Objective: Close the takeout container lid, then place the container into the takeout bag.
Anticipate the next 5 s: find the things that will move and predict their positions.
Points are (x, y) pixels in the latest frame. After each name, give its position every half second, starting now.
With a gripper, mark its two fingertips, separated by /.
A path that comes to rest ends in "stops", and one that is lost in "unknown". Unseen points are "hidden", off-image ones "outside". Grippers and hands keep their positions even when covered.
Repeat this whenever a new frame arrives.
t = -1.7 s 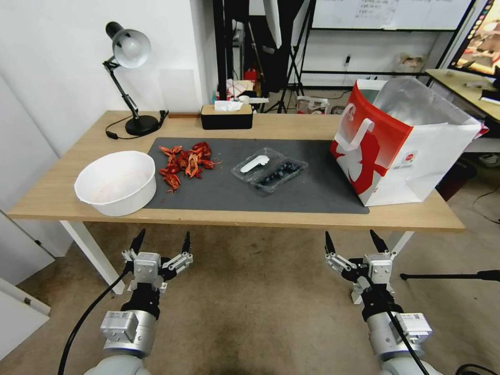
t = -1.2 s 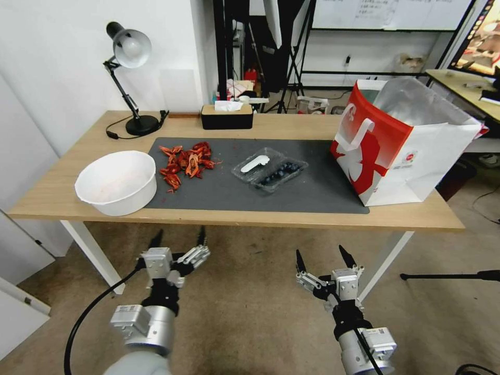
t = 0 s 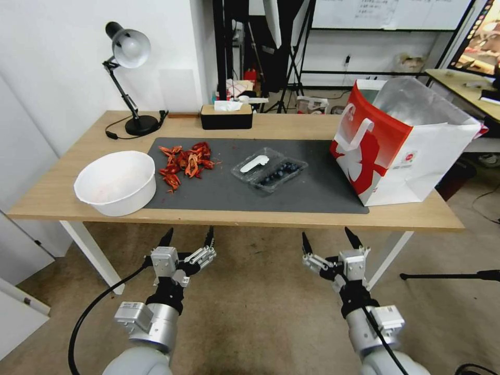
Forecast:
robot's right gripper: (344, 227)/(303, 233) (339, 199)/(301, 206) (321, 190)/(287, 199) (301, 183)/(270, 193) (289, 183)/(259, 194) (292, 181)/(262, 190) (303, 180)/(272, 188) (318, 182)/(286, 189) (331, 183)/(299, 188) (334, 186)/(301, 192) (343, 188)/(306, 191)

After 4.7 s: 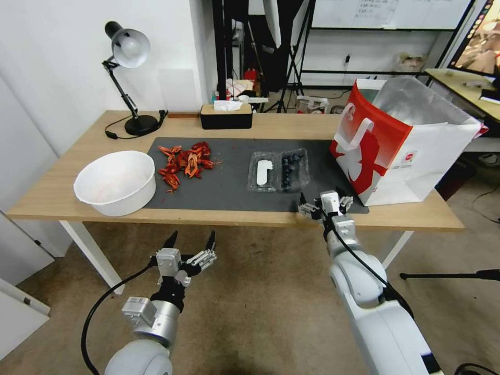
robot's left gripper: (178, 232)/(214, 231) (179, 231)/(215, 231) (179, 231)/(215, 232) (179, 232)/(214, 232) (194, 214)/(224, 209) (237, 205)/(258, 189) (271, 191)/(293, 174) (273, 195)/(295, 177) (273, 194)/(294, 175) stops
robot's right gripper: (336, 188)/(302, 193) (353, 195)/(314, 196) (382, 232)/(339, 228) (373, 237)/(331, 233) (343, 225)/(304, 229) (340, 234)/(301, 238) (342, 238)/(302, 242) (341, 239)/(302, 243) (342, 240)/(303, 244) stops

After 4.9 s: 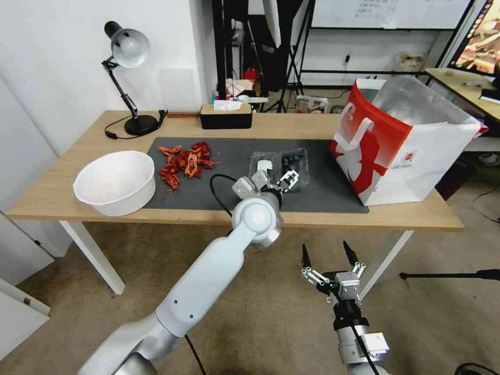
clear plastic blueberry container: (279, 170) (279, 170) (279, 169) (280, 163) (283, 162) (287, 163) (293, 167) (299, 167) (303, 167) stops
robot's left gripper: (275, 193)/(296, 173) (274, 192)/(294, 171) (270, 185)/(288, 163) (271, 173)/(295, 158) (274, 173)/(301, 164) (274, 170)/(305, 171) (276, 166)/(308, 171) (289, 164)/(321, 171) (307, 166)/(337, 175) (315, 166)/(343, 165) (315, 163)/(333, 152)
robot's right gripper: (342, 243)/(303, 247) (342, 245)/(303, 249) (339, 247)/(300, 252) (337, 249)/(299, 254) (338, 251)/(299, 255) (338, 251)/(299, 255) stops

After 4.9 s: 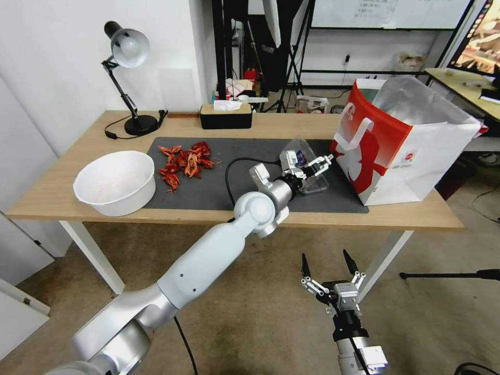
robot's left gripper: (315, 164)/(336, 152) (319, 168)/(324, 165) (320, 176)/(320, 176) (316, 179)/(316, 179) (314, 178)/(314, 178) stops
robot's right gripper: (342, 251)/(303, 255) (342, 252)/(302, 256) (344, 247)/(304, 252) (362, 231)/(322, 231) (374, 207)/(347, 195) (352, 189)/(334, 173) (342, 185)/(322, 171) (343, 174)/(323, 160) (348, 170)/(326, 157) (347, 174)/(325, 160) (343, 172)/(322, 158)

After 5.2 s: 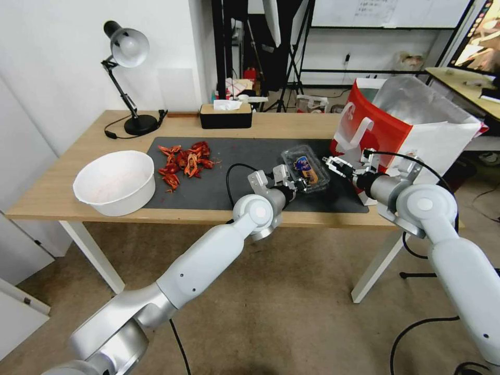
robot's left gripper: (310, 179)/(310, 179) (309, 178)/(309, 178) (309, 179)/(309, 179) (310, 180)/(310, 180) (308, 178)/(308, 178) (310, 177)/(310, 177) (310, 176)/(310, 176) (310, 175)/(310, 175) (308, 175)/(308, 175) (304, 173)/(304, 173) (281, 160)/(281, 160)
robot's right gripper: (341, 170)/(320, 156) (334, 168)/(312, 155) (329, 169)/(308, 158) (329, 171)/(307, 159) (325, 171)/(303, 160) (321, 173)/(301, 162) (319, 175)/(300, 165) (316, 174)/(308, 170) (313, 173)/(313, 173) stops

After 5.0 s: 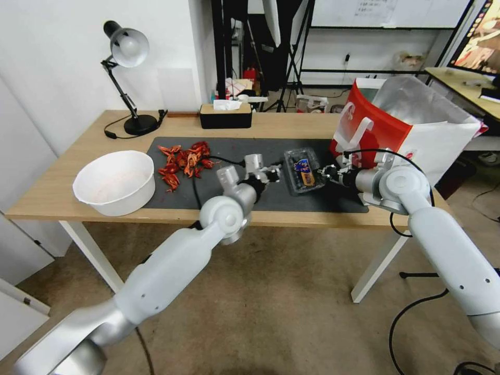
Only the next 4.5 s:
clear plastic blueberry container: (304, 171) (296, 167) (301, 157) (296, 134) (321, 92) (355, 56) hidden hidden hidden hidden
robot's left gripper: (281, 160)/(281, 160) (232, 168)/(247, 171) (194, 195)/(226, 200) (178, 211)/(211, 214) (172, 217)/(206, 218) (174, 219)/(207, 220) (176, 221)/(210, 222) stops
robot's right gripper: (315, 171)/(315, 171) (305, 168)/(305, 168) (312, 156)/(312, 156) (305, 142)/(305, 142) (333, 92)/(333, 92) (414, 40)/(414, 40) (457, 51)/(457, 51) (444, 81)/(433, 77) (439, 85)/(407, 78) (401, 95)/(363, 98)

